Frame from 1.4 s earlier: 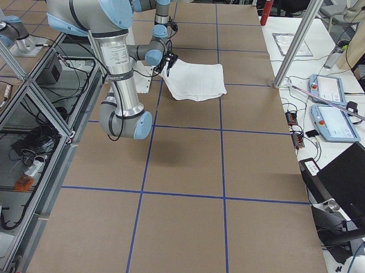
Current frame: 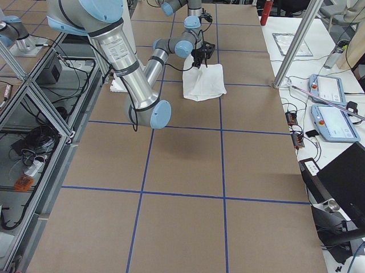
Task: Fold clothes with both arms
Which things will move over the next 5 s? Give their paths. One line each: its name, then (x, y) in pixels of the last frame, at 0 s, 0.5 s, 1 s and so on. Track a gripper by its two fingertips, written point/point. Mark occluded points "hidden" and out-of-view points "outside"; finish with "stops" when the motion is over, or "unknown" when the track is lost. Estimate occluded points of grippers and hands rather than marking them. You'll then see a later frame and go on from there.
robot's left gripper: (194, 46)/(194, 46) (206, 51)/(206, 52) (213, 55)/(213, 56) (214, 57)/(215, 57) (214, 57)/(215, 57) (215, 56)/(216, 57) (220, 44)/(225, 49) (223, 24)/(225, 30) (220, 0)/(218, 7) outside outside
robot's right gripper: (200, 68)/(199, 69) (206, 71)/(205, 71) (212, 75)/(212, 76) (218, 79)/(217, 80) (219, 79)/(218, 79) (220, 77)/(217, 81) (223, 72)/(217, 81) (230, 85)/(228, 96) (232, 122)/(236, 136) (224, 150)/(231, 166) (214, 163)/(218, 181)

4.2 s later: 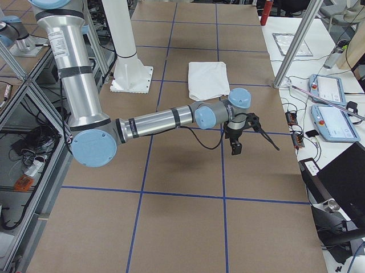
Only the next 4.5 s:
robot's left gripper: outside/(215, 2) outside outside stops
robot's right gripper: (228, 138)/(234, 153) (221, 155)/(228, 172) (212, 167)/(213, 186) (205, 173)/(204, 193) (200, 177)/(198, 197) stops

